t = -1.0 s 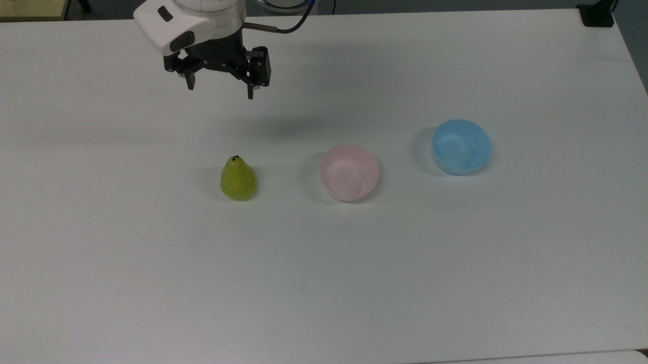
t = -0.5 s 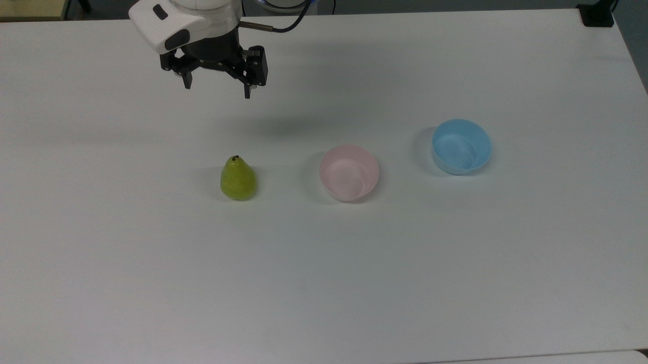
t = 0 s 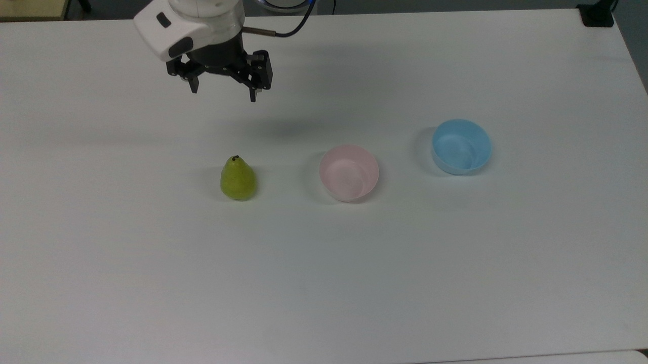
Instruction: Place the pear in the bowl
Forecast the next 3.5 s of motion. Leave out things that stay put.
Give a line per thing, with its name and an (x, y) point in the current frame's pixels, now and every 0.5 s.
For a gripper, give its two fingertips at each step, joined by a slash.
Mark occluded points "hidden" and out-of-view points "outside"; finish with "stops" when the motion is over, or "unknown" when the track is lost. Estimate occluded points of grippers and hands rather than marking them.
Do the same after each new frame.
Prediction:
green pear: (238, 179) (238, 179) (238, 179) (241, 180) (232, 170) (309, 162) (357, 164) (355, 174)
gripper: (199, 90)/(251, 97) (208, 144)/(256, 150) (214, 172)/(259, 175) (226, 181)/(257, 182) (214, 172)/(248, 175) (288, 164)/(323, 162) (345, 165)/(377, 161) (337, 173)/(380, 169)

